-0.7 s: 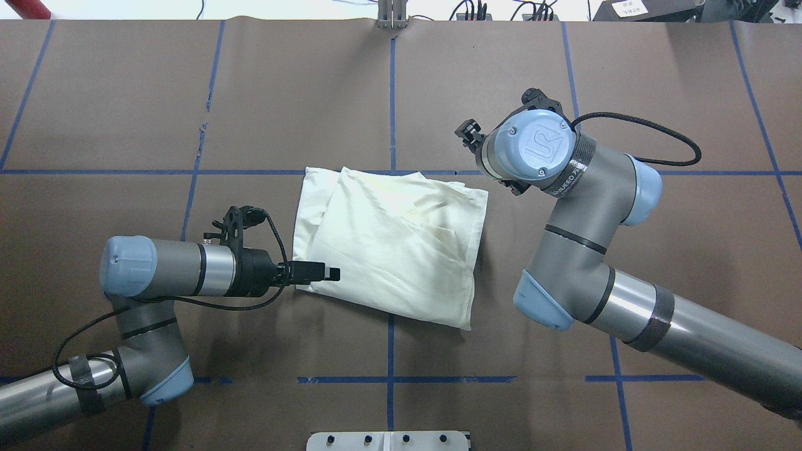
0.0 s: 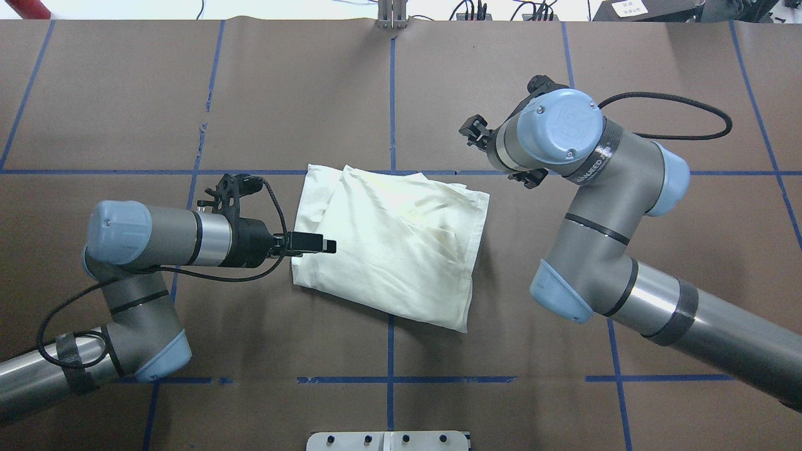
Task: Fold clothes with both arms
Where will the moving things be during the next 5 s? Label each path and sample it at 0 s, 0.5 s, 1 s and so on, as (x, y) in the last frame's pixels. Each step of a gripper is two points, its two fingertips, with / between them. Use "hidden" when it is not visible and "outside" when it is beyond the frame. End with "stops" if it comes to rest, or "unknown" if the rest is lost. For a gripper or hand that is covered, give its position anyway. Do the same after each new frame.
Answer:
robot's left gripper: (304, 251)/(335, 248) (271, 207)/(314, 209) (188, 139)/(237, 157) (81, 69)/(130, 101) outside outside outside outside outside outside outside
robot's right gripper: (473, 143)/(510, 173) (525, 129)/(572, 148) (603, 102)/(657, 111) (694, 102)/(749, 106) outside outside outside outside outside outside outside

